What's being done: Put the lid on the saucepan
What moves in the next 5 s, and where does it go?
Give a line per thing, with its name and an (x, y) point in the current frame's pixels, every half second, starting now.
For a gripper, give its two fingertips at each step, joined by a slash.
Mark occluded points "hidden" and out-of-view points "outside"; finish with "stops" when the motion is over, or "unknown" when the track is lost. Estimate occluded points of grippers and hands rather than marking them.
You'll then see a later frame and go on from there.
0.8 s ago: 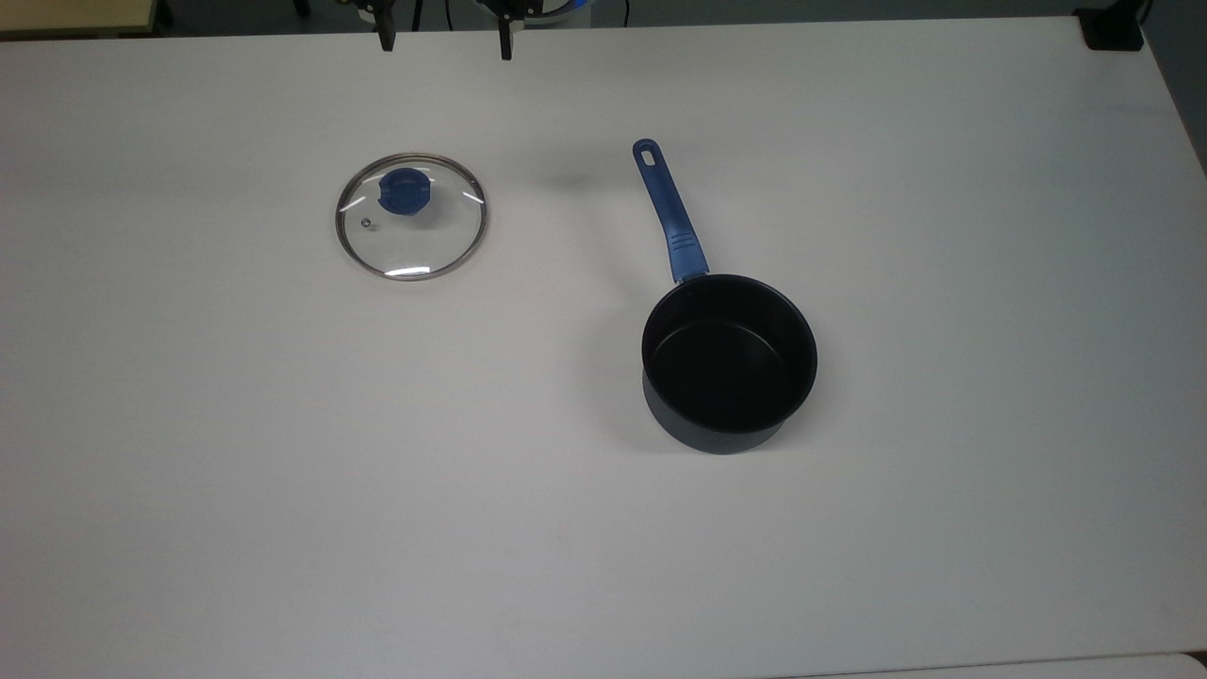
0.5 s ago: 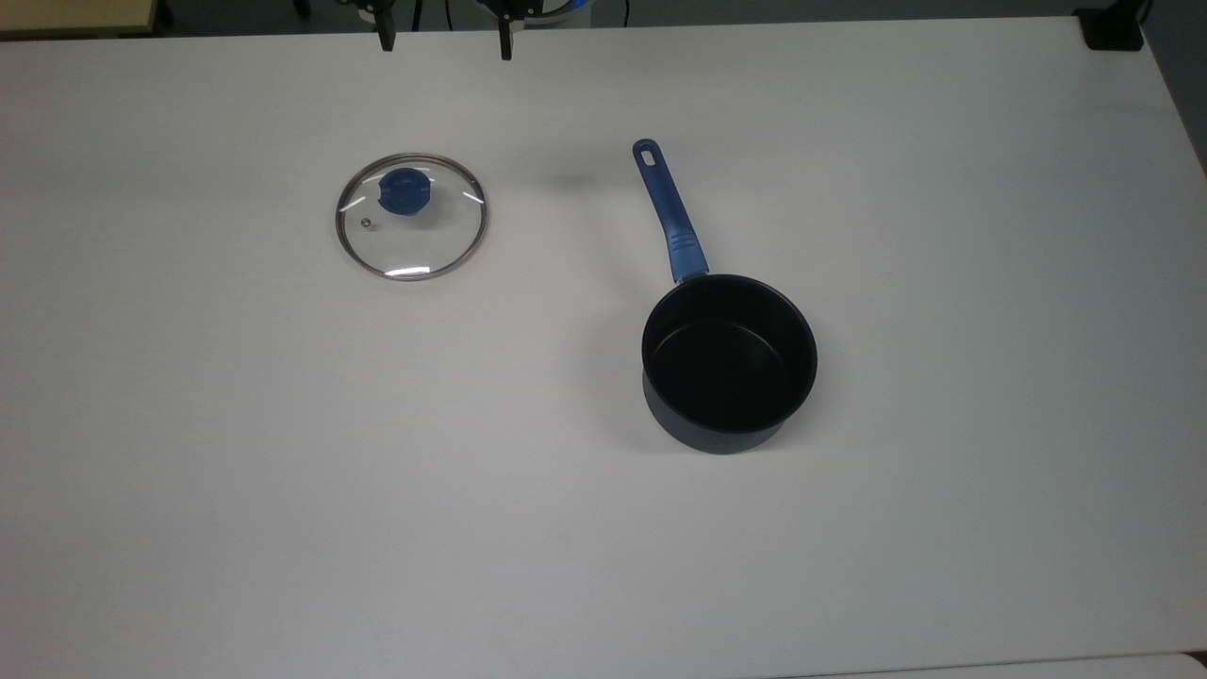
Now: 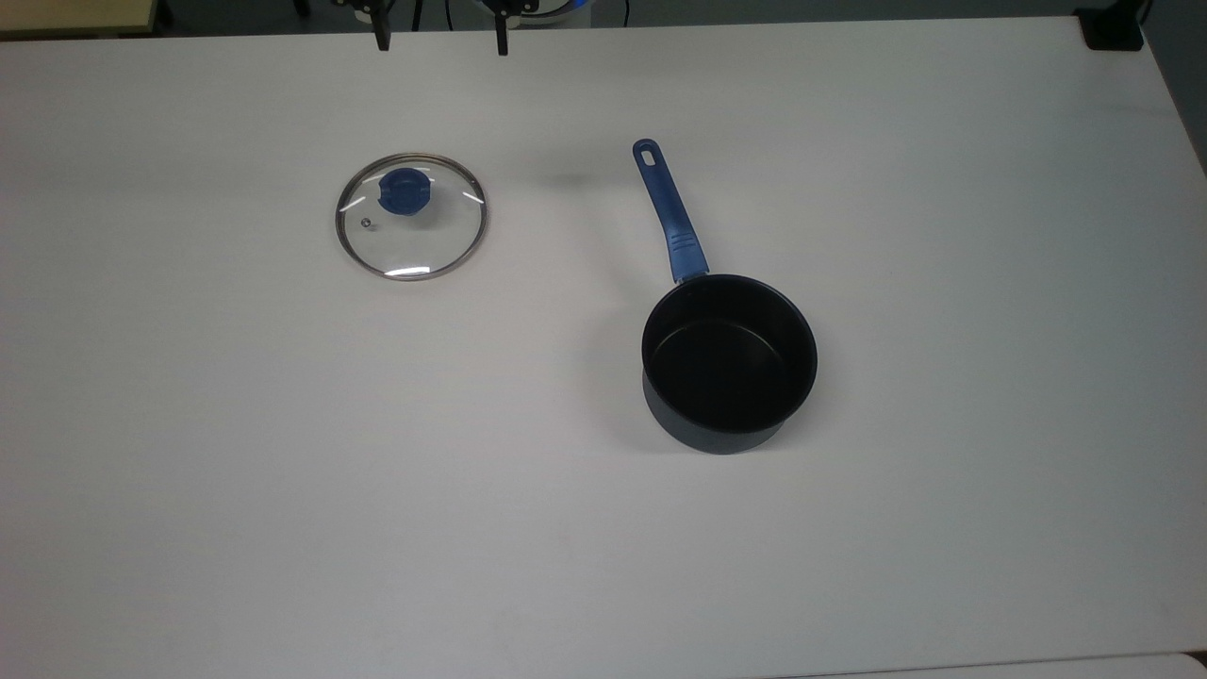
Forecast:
glass lid with blue knob: (411, 217) (411, 217) (411, 217) (410, 217) (411, 216) (419, 211) (444, 223) (617, 279) (701, 322) (732, 344) (736, 354)
gripper: (390, 44)/(498, 49) (315, 99)/(414, 96) (341, 164)/(425, 158) (363, 215)/(441, 213) (376, 211)/(436, 211) (384, 190)/(432, 191) (402, 201)/(456, 206) (574, 235)/(634, 251) (680, 301)/(736, 320) (699, 306)/(753, 326) (701, 325)/(765, 350)

